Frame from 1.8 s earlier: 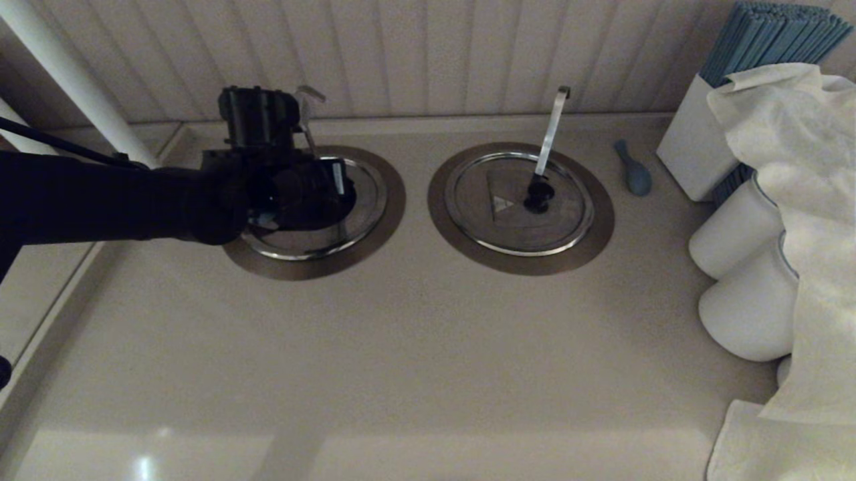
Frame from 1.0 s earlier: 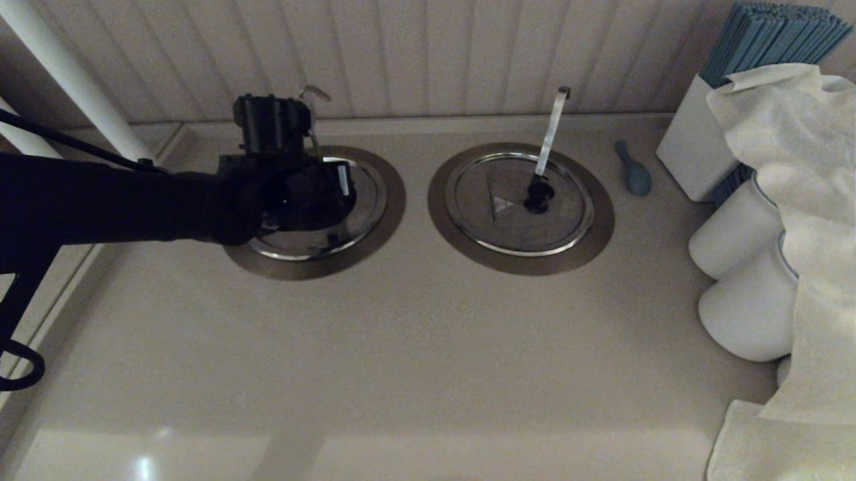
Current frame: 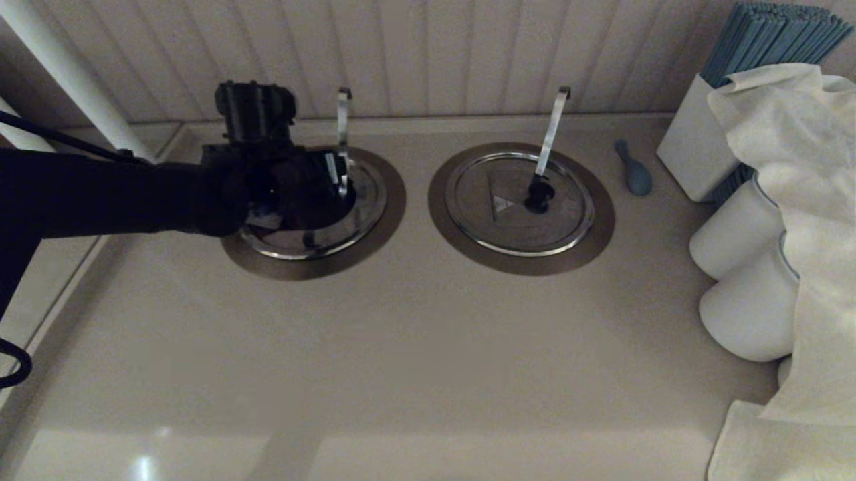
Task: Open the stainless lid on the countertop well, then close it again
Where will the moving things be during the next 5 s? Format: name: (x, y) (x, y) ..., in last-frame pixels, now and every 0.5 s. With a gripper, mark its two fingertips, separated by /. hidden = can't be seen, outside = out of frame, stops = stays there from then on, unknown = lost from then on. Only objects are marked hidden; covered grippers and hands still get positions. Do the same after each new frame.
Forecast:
stainless hinged lid with black knob: (302, 206) (302, 206) (302, 206) (302, 206) (302, 206) (302, 206) (302, 206) (302, 206) (302, 206) (315, 198) (323, 192)
steel ladle with hooked handle: (342, 148) (342, 148) (342, 148) (342, 148) (342, 148) (342, 148) (342, 148) (342, 148) (342, 148) (355, 152) (361, 154)
robot's left gripper: (296, 164)/(348, 159) (204, 111)/(268, 95) (164, 172)/(234, 160) (170, 203)/(239, 194) (188, 219)/(252, 211) (199, 207)/(259, 198) (206, 203)/(266, 191) (211, 198)/(270, 185) (213, 197)/(272, 184) (222, 193)/(281, 180) (226, 191)/(286, 177)

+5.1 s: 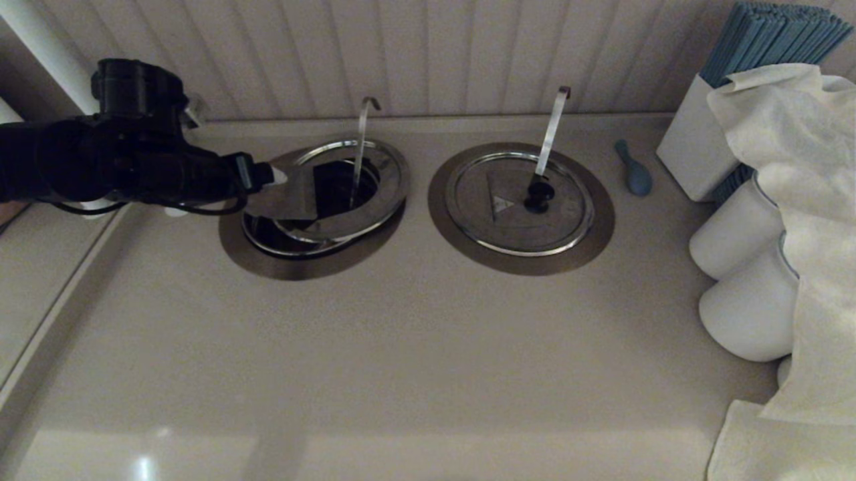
stainless hinged lid with black knob: (324, 191) (324, 191) (324, 191) (324, 191) (324, 191) (322, 192) (317, 195) (313, 198) (309, 200) (303, 205) (301, 206)
steel ladle with hooked handle: (360, 154) (360, 154) (360, 154) (360, 154) (360, 154) (360, 154) (357, 151) (355, 151) (352, 150) (347, 148) (344, 147)
robot's left gripper: (226, 191)/(285, 177) (218, 177)/(277, 159) (258, 161)/(314, 132) (320, 191)/(372, 166) (326, 206)/(378, 184) (323, 207)/(375, 186) (307, 211)/(363, 194) (303, 213)/(359, 197) (297, 219)/(354, 204) (291, 226)/(351, 212) (291, 207)/(350, 189)

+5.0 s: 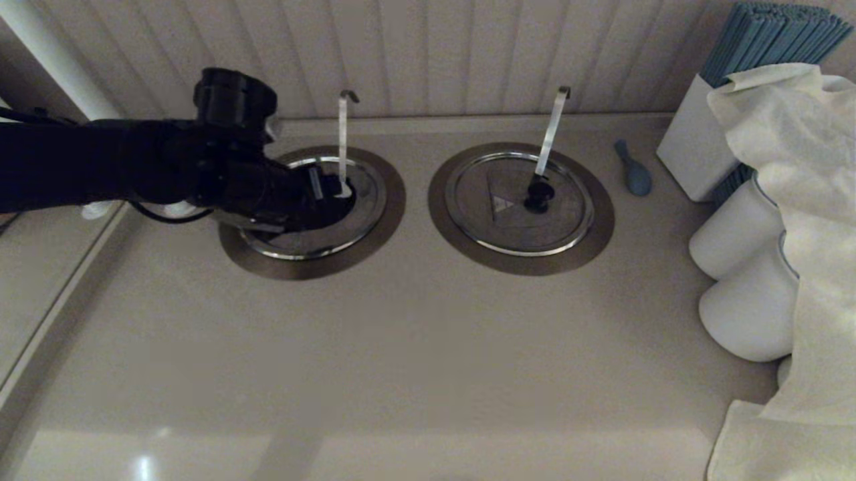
robot's left gripper: (291, 207)/(350, 189) (263, 153)/(320, 123) (201, 152)/(254, 113) (197, 169)/(239, 122) (187, 166)/(223, 113) (169, 188)/(199, 134) (157, 209)/(190, 163) (186, 218)/(219, 175) (194, 224)/(230, 183) stops

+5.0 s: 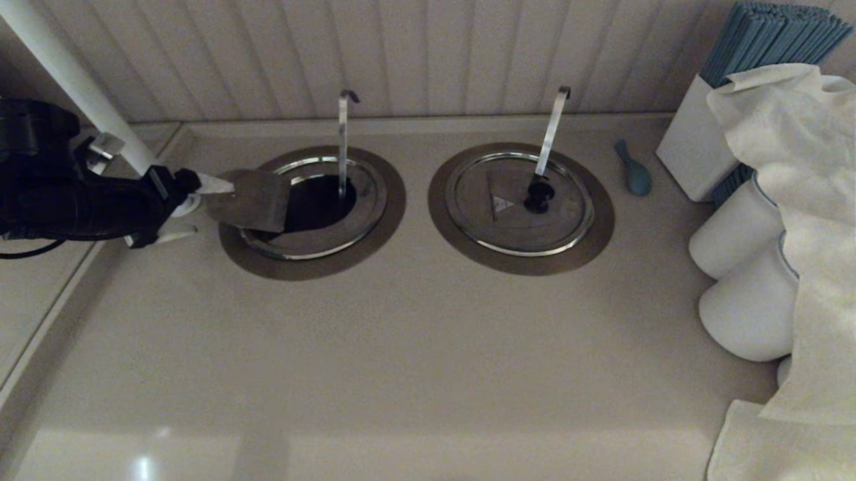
robot's left gripper: (196, 227)/(232, 187) (198, 226)/(234, 187) (205, 215)/(238, 171) (216, 209)/(246, 163) (217, 207)/(245, 161) (224, 199)/(253, 152) (237, 190)/(268, 142) (239, 177)/(270, 126) (272, 189)/(307, 140) (284, 191)/(321, 143) (271, 177)/(310, 128)

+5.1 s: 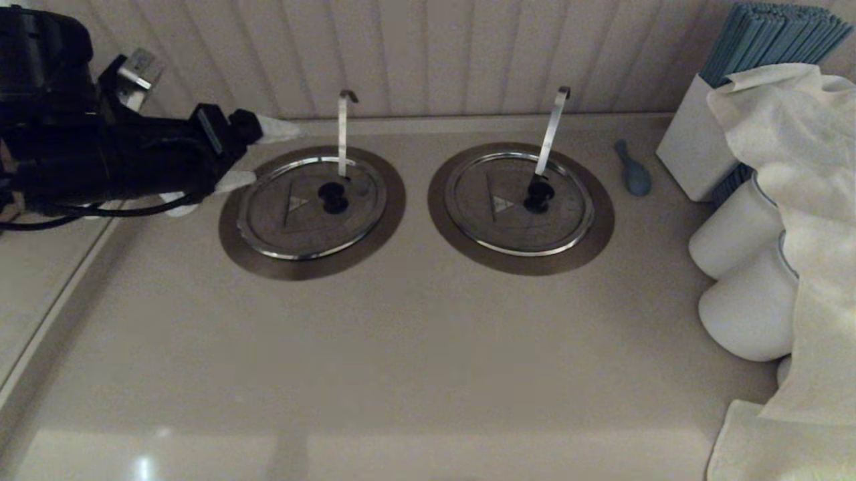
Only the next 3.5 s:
robot's left gripper: (253, 173)/(297, 130) (109, 132)/(159, 115) outside outside outside outside stops

